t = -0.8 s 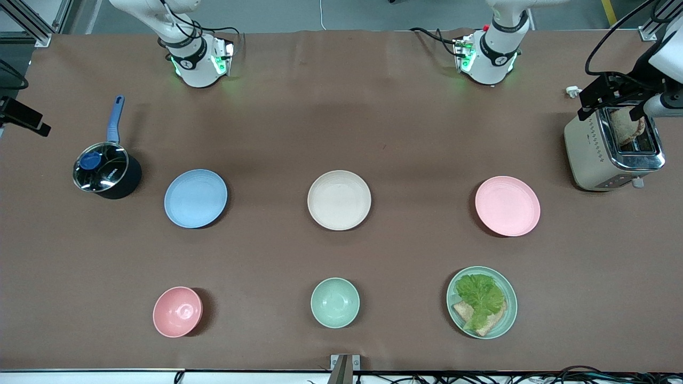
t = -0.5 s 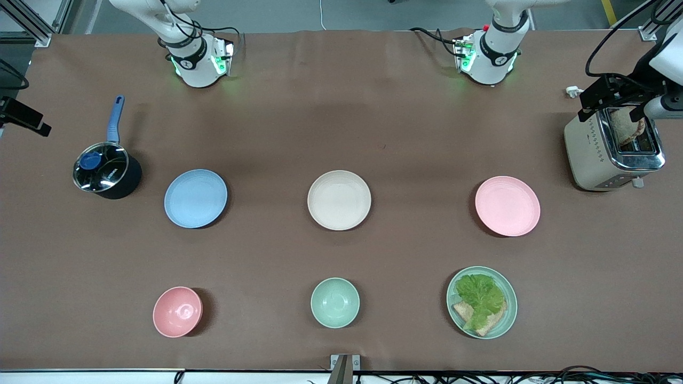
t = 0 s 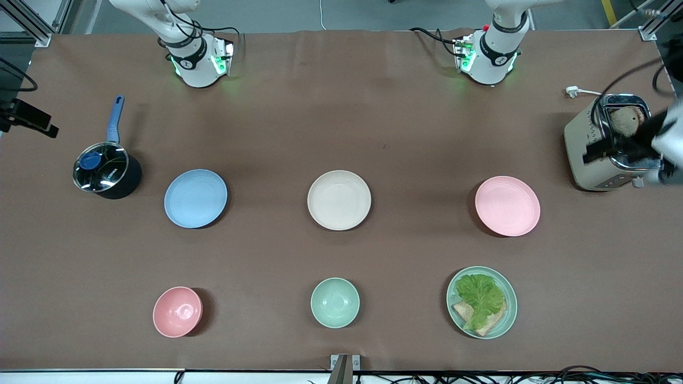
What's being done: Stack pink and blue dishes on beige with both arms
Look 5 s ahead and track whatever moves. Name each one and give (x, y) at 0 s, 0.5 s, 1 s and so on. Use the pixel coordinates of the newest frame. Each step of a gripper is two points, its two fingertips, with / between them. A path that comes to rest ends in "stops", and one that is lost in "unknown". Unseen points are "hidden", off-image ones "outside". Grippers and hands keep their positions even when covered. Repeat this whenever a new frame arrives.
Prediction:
pink plate: (507, 206) (507, 206) (507, 206) (507, 206) (507, 206) (504, 206) (466, 207) (405, 206) (360, 203) (343, 200) (340, 199)
blue plate: (195, 198) (195, 198) (195, 198) (195, 198) (195, 198) (197, 198) (189, 195) (184, 194) (222, 199) (265, 200) (294, 198)
robot's left gripper: (586, 161)/(627, 161) (570, 201)/(595, 204) (549, 210)/(569, 217) (538, 210)/(552, 217) (533, 212)/(539, 216) (533, 216)/(534, 216) (508, 215)/(509, 215) (432, 208)/(433, 208) (387, 199)/(388, 199) (372, 196)/(374, 196) (369, 196)/(379, 196)
robot's right gripper: (13, 129)/(56, 134) (82, 182)/(115, 182) (136, 197)/(160, 193) (156, 201)/(175, 197) (165, 200)/(177, 198) (174, 200)/(178, 199) (172, 193)/(173, 193) (149, 188)/(151, 188) (192, 191)/(194, 191) (235, 194)/(237, 195) (264, 190)/(266, 190)

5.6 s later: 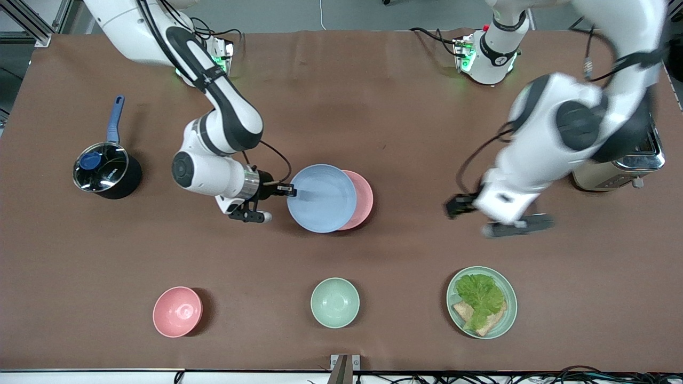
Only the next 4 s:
blue plate: (322, 198) (329, 198) (335, 197) stops
robot's left gripper: (453, 215)/(488, 209) (551, 191)/(593, 182) (592, 133)/(644, 131) (590, 113)/(640, 112) (574, 112)/(623, 114) (573, 112)/(623, 115) (577, 112)/(626, 116) (575, 111)/(625, 115) (571, 111)/(619, 115)
robot's right gripper: (293, 193)/(295, 193) (304, 190)/(306, 190) (312, 189)/(314, 189) (310, 188)/(313, 188) (304, 187)/(316, 189) (264, 188)/(290, 189) (137, 181)/(173, 186) (7, 156)/(53, 159) outside/(33, 135)

